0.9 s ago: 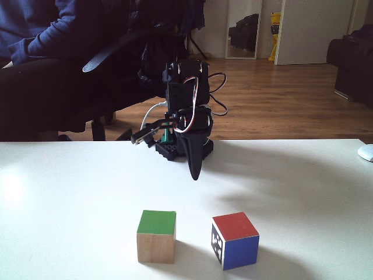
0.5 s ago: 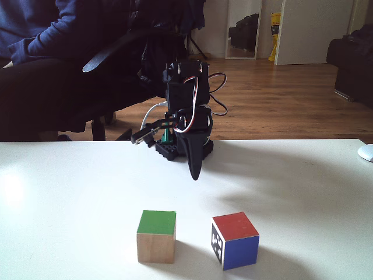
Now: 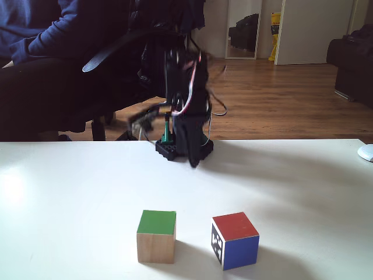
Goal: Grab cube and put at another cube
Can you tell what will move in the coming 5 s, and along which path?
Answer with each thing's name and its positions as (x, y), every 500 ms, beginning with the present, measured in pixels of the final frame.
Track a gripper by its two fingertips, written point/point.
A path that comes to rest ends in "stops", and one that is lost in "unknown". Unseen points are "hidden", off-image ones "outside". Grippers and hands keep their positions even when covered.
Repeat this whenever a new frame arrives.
wooden cube with green top: (157, 236) (157, 236) (157, 236) (156, 238) (156, 238) (163, 226) (204, 209) (239, 200) (239, 202) (238, 206) (240, 207)
gripper: (195, 170)/(196, 169) (174, 170)/(170, 173) (168, 194)/(161, 209) (168, 222)/(159, 248) (157, 236)/(147, 261) (155, 236)/(147, 255) (203, 204)/(201, 217) (238, 196)/(242, 209) (231, 202)/(234, 216) (232, 202)/(235, 218) (235, 198)/(240, 220)

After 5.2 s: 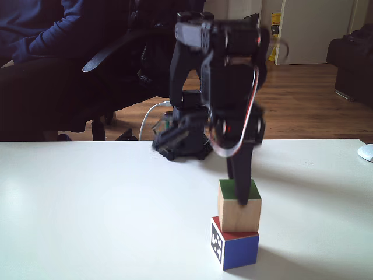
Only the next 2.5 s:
gripper: (237, 189)/(242, 209) (234, 155)/(240, 154) (213, 172)/(215, 164) (206, 182)/(207, 181) (203, 181)/(203, 181) (202, 181)/(202, 181)

